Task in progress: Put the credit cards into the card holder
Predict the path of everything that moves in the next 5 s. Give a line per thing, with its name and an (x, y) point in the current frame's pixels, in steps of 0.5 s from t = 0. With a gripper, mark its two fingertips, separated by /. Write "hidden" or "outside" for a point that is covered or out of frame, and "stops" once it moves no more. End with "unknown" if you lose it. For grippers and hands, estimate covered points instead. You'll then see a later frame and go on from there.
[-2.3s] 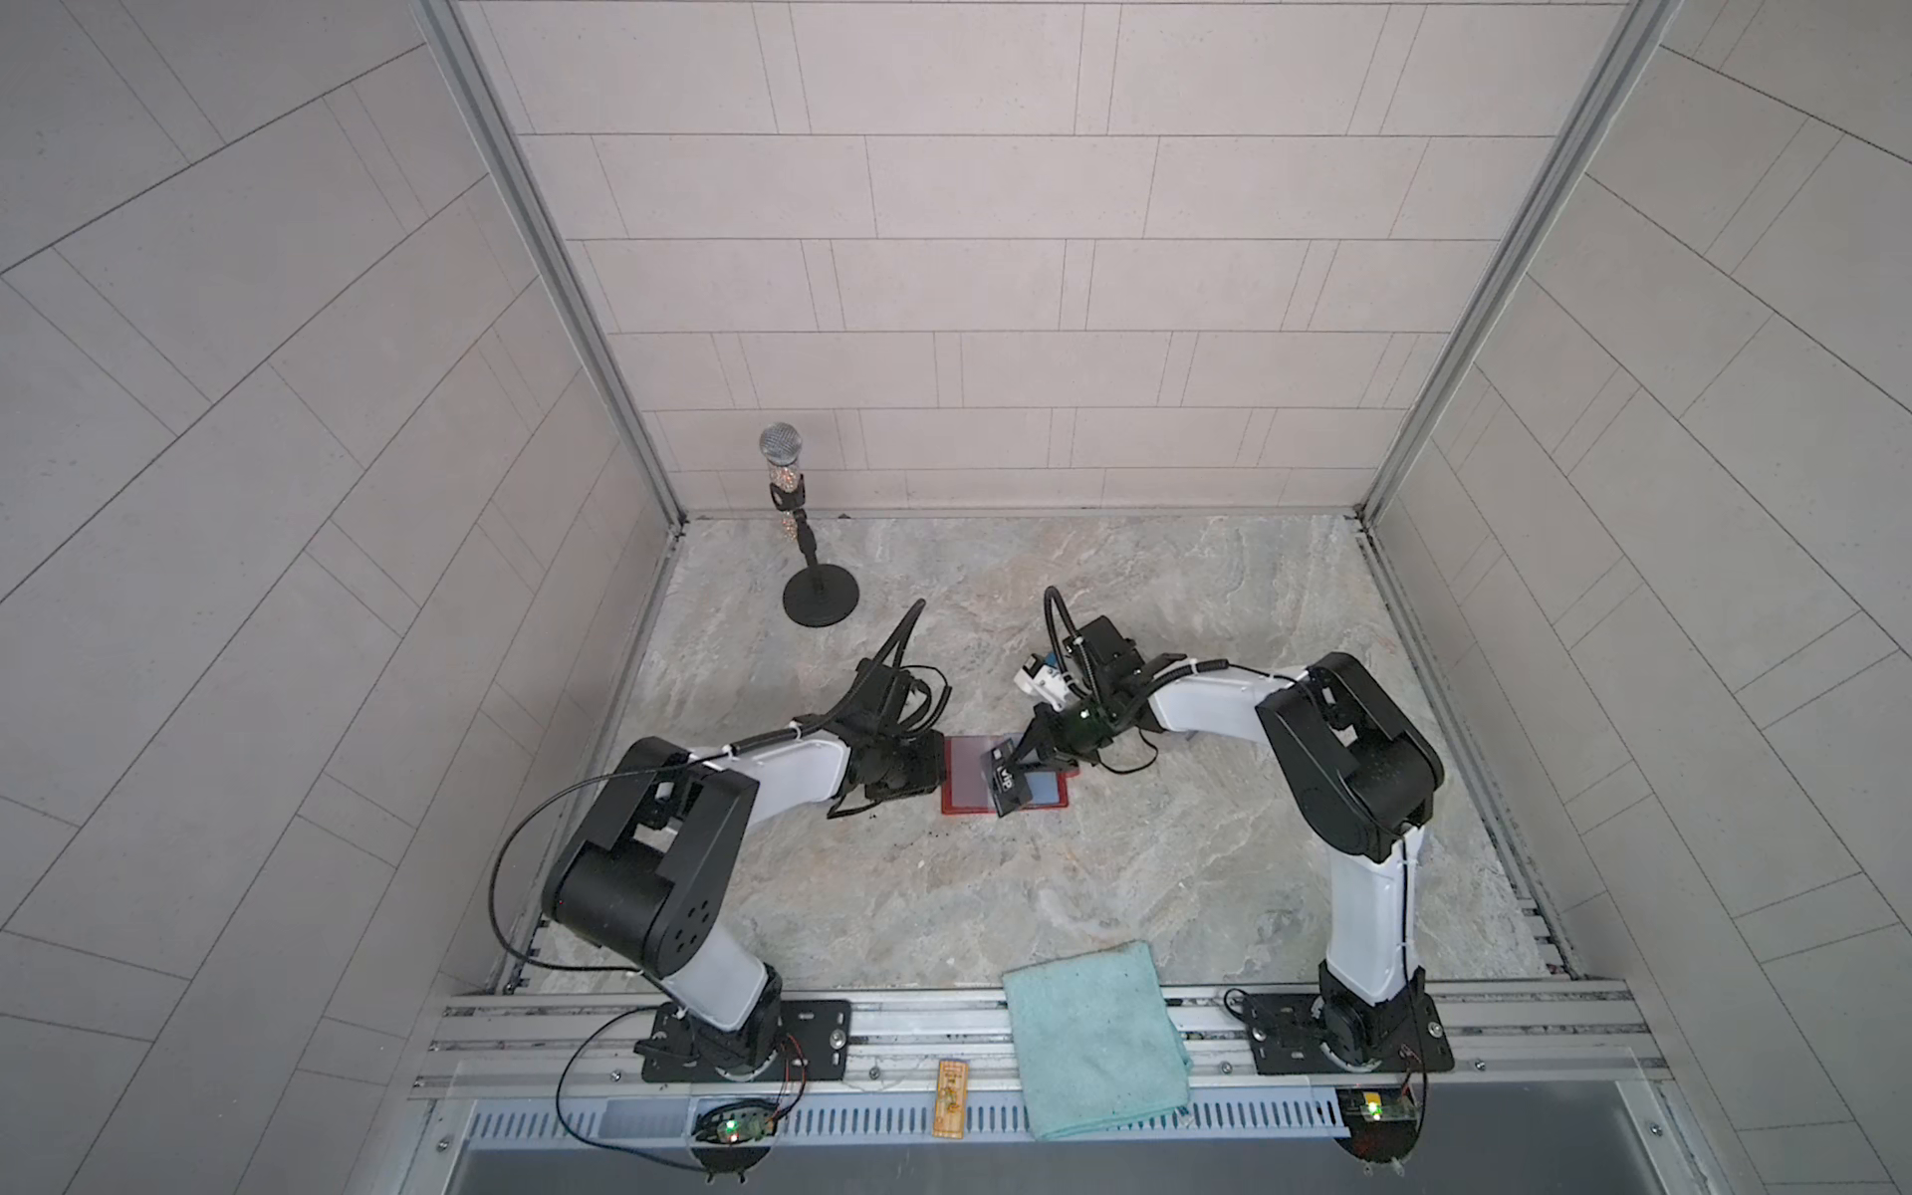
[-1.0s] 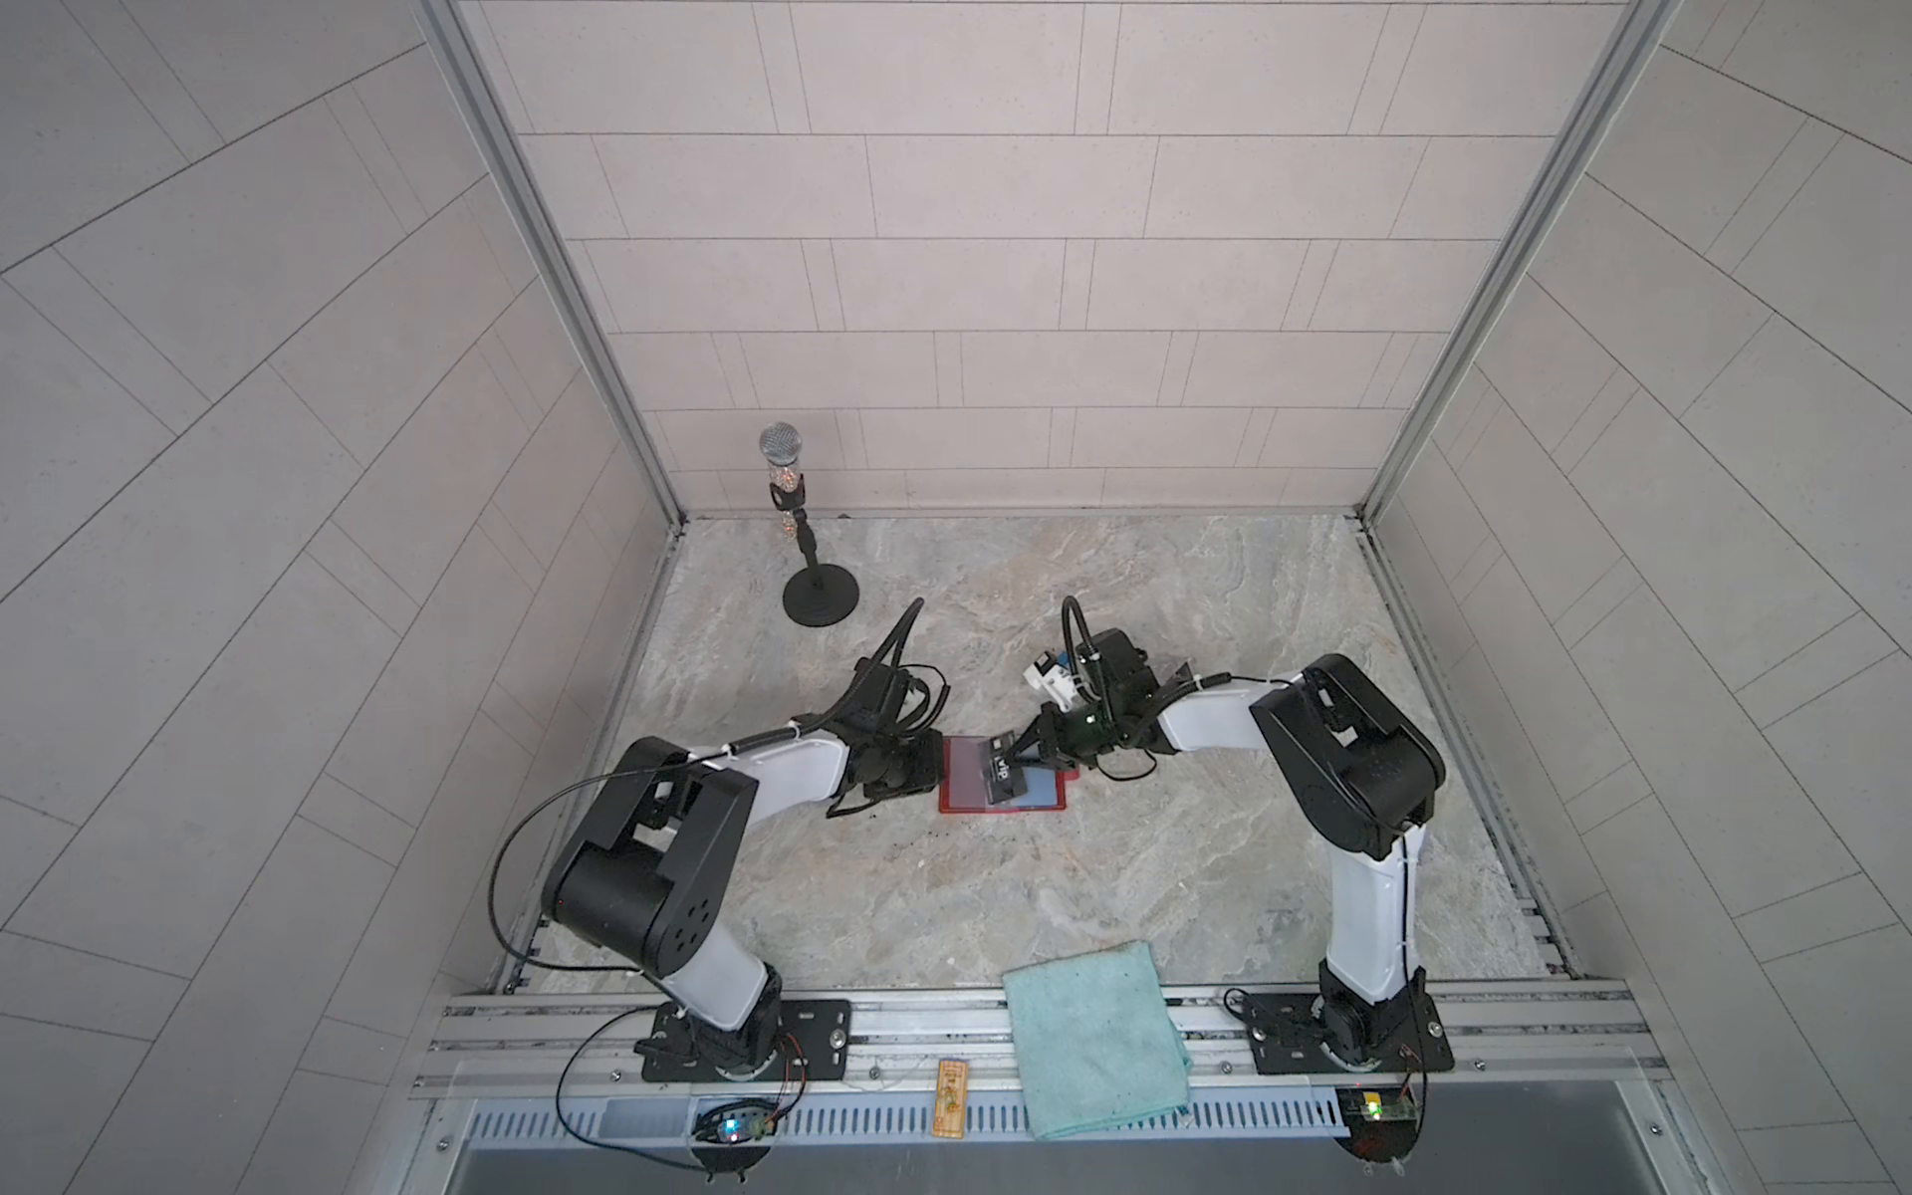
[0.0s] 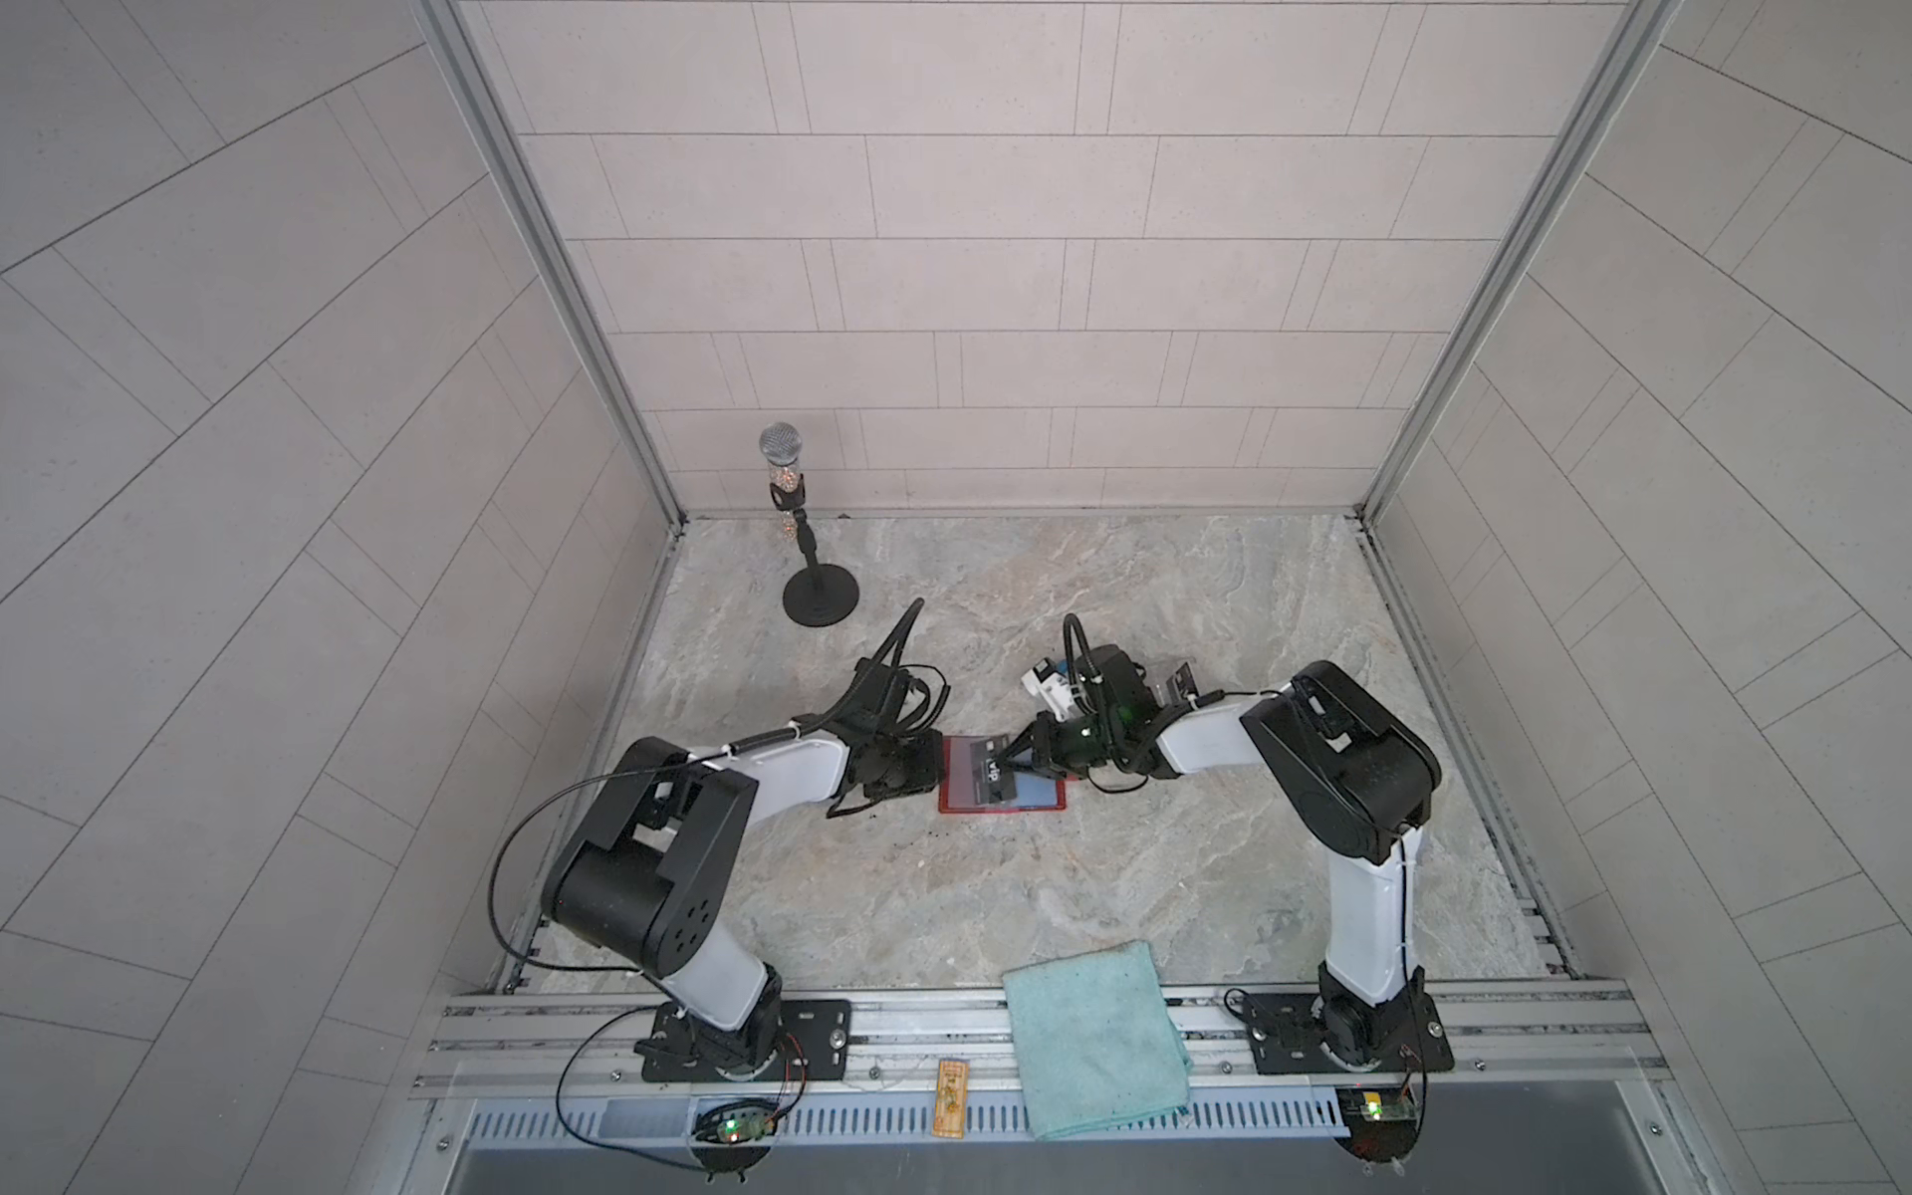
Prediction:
right gripper: (998, 762)/(995, 753) (991, 766)/(989, 756) (984, 770)/(984, 758) (995, 773)/(995, 763) (1004, 776)/(1003, 767) (1009, 779)/(1007, 770) (1014, 782)/(1011, 773) (1009, 784)/(1006, 775) (1001, 786)/(998, 777) (1010, 775)/(1007, 766) (1035, 770)/(1033, 761)

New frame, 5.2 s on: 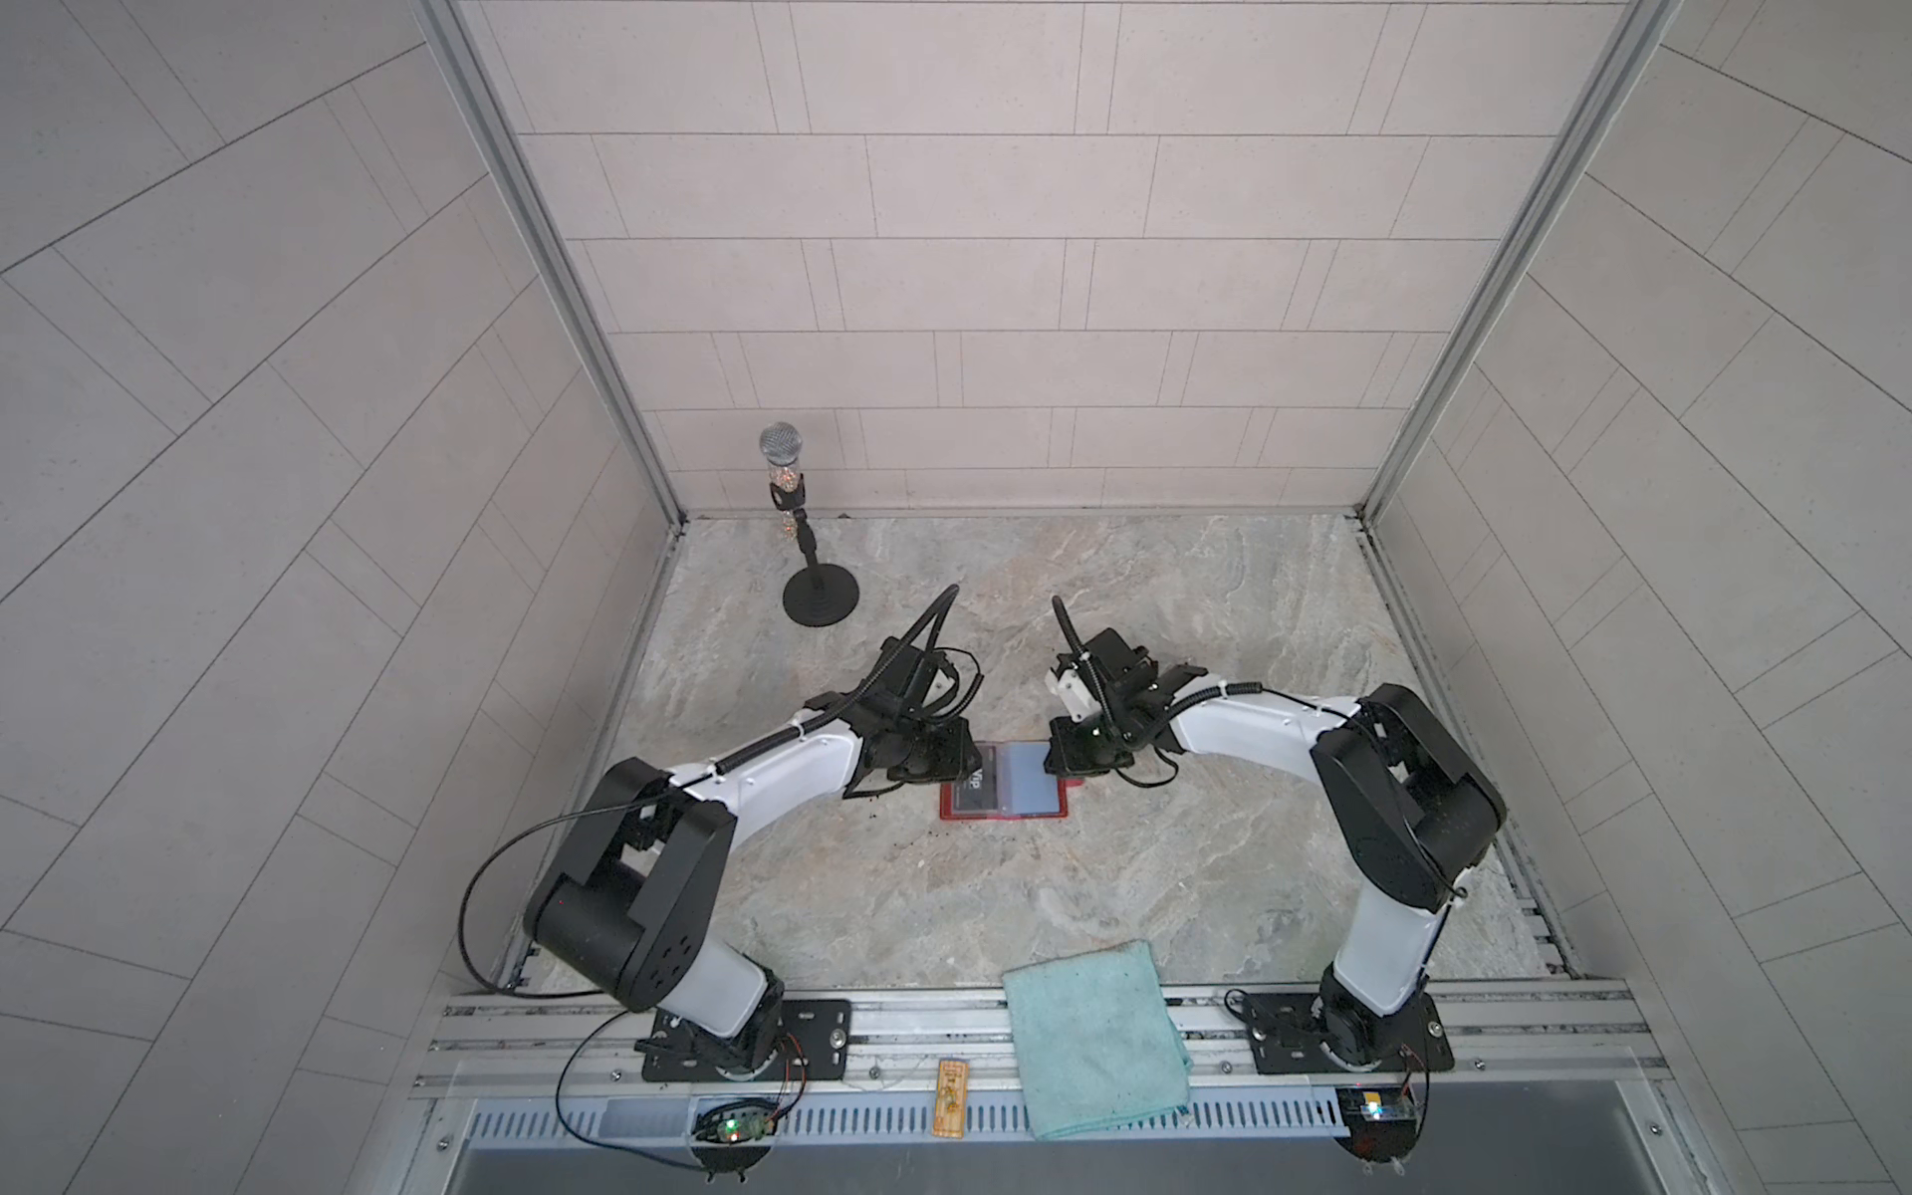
left gripper: (980, 768)/(980, 759) (1019, 783)/(1019, 774) stops

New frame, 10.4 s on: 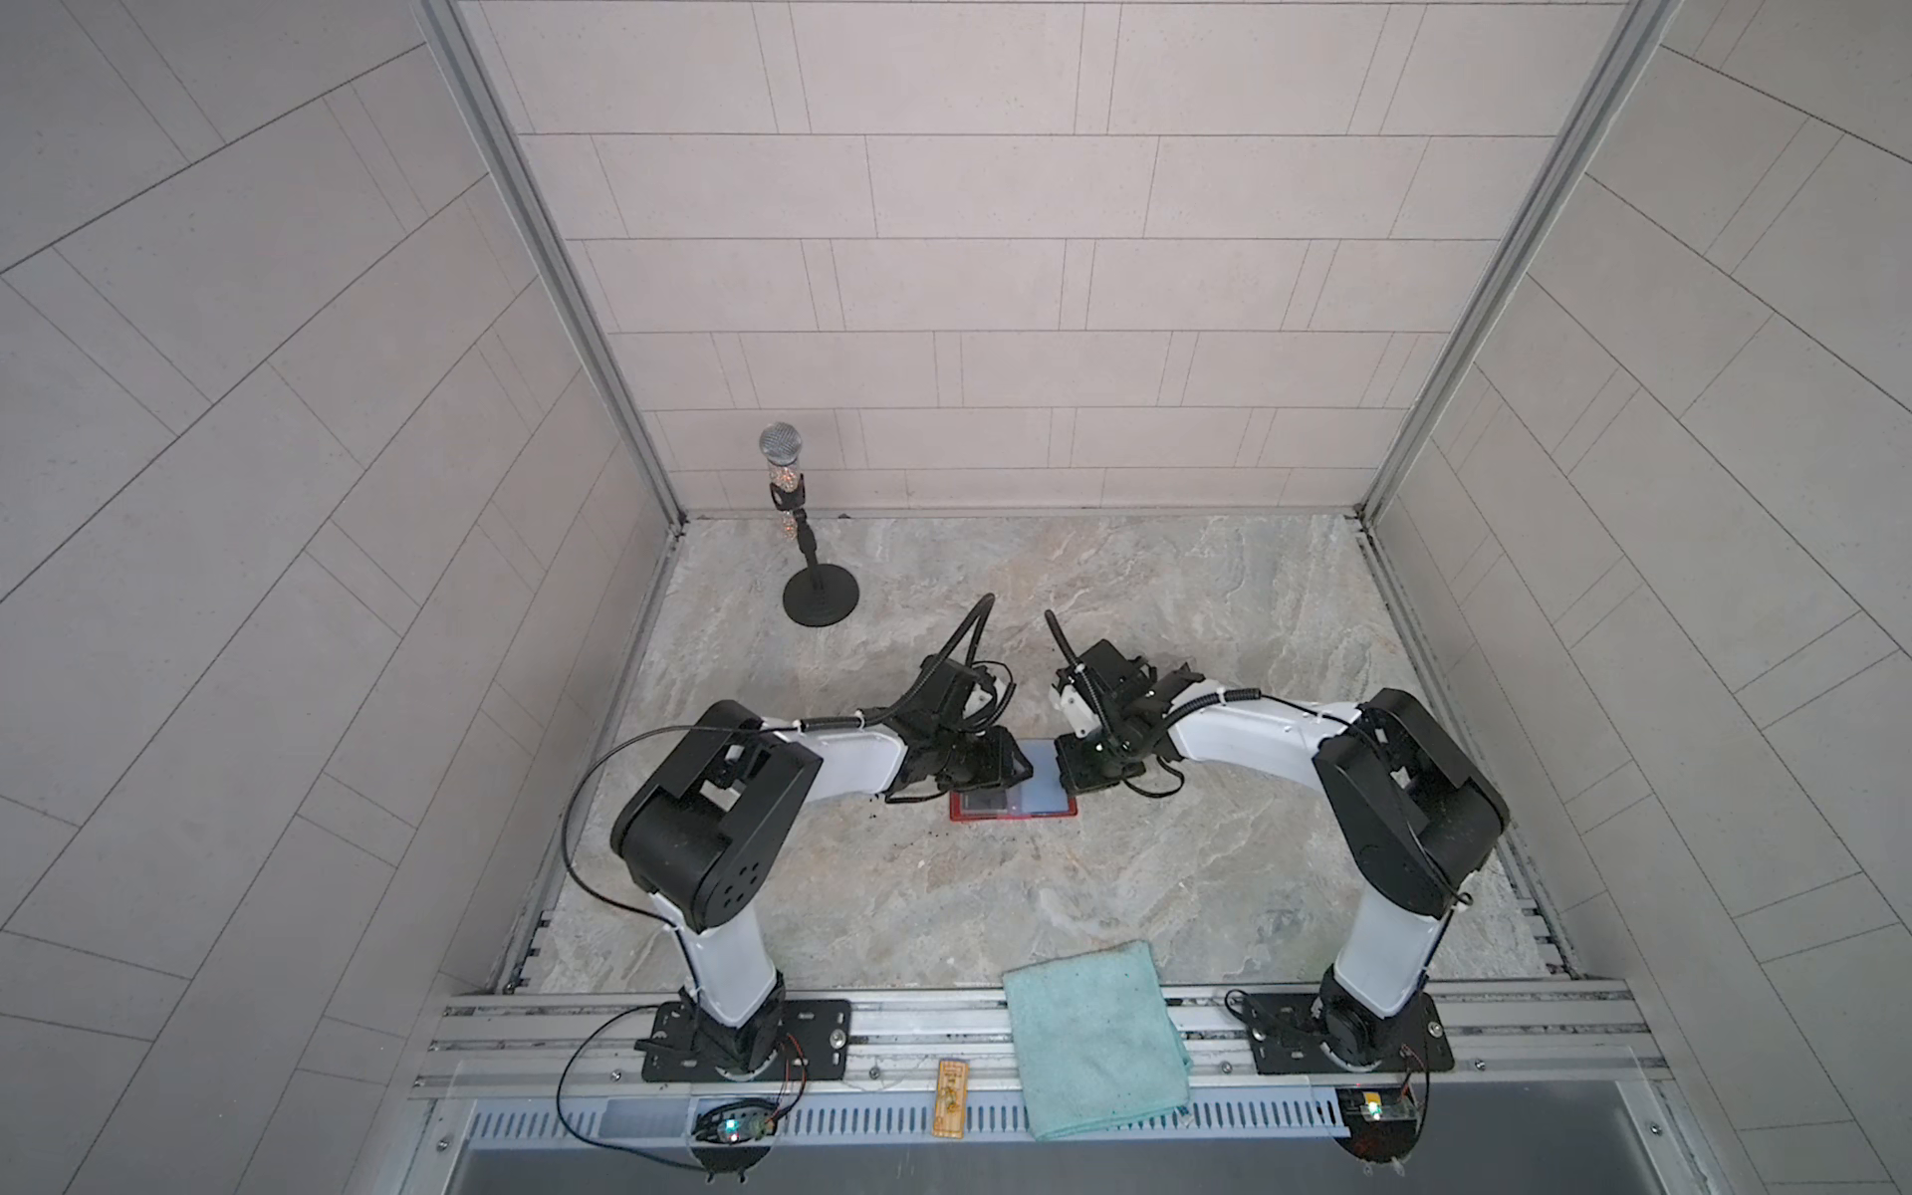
left gripper: (1034, 777)/(1034, 768) (1037, 777)/(1037, 768) (1029, 777)/(1029, 768) (1023, 778)/(1023, 769) (1022, 780)/(1022, 771) (1022, 780)/(1022, 771) (1023, 776)/(1023, 767) (1001, 777)/(1001, 768) (985, 782)/(985, 773) stops
right gripper: (1064, 789)/(1061, 780) (1064, 789)/(1061, 780) (1064, 789)/(1061, 780) (1065, 789)/(1062, 780) (1062, 790)/(1059, 781) (1055, 792)/(1052, 783) (1051, 792)/(1048, 783) (1049, 792)/(1046, 783) (1042, 793)/(1039, 784) (1030, 796)/(1027, 787) (1016, 798)/(1013, 789)

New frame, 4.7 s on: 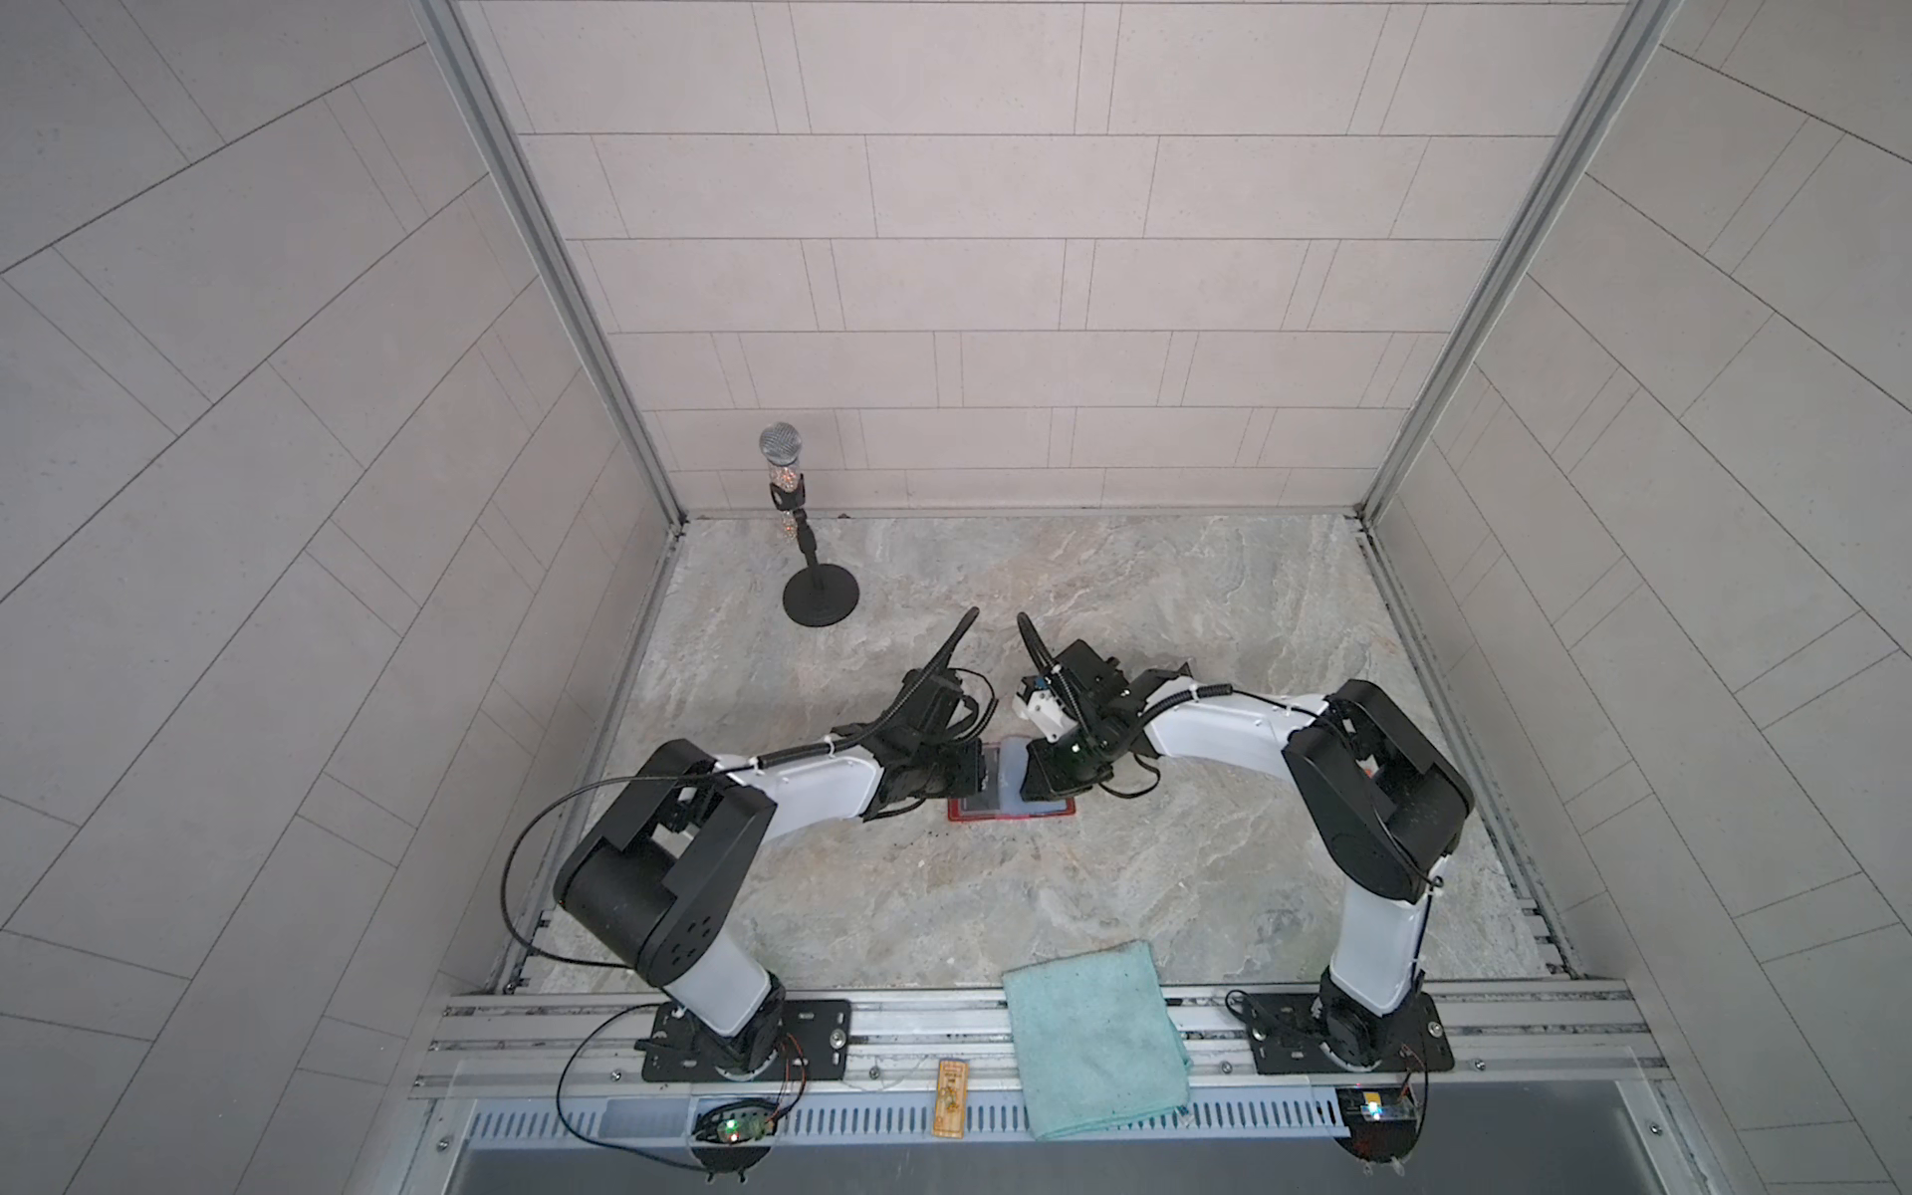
left gripper: (983, 789)/(983, 780) (983, 789)/(983, 780) (989, 789)/(989, 780) (1023, 773)/(1020, 764) (1039, 785)/(1036, 776) (1042, 786)/(1039, 777) (1030, 783)/(1030, 774) (1022, 780)/(1022, 771) stops
right gripper: (1025, 798)/(1022, 789) (1009, 798)/(1006, 789) (1025, 774)/(1022, 765) (1053, 776)/(1050, 768) (1057, 782)/(1054, 773) (1058, 783)/(1055, 774) (1061, 783)/(1058, 774) (1060, 783)/(1057, 774) (1057, 783)/(1054, 774) (1045, 786)/(1042, 777) (1037, 789)/(1034, 780)

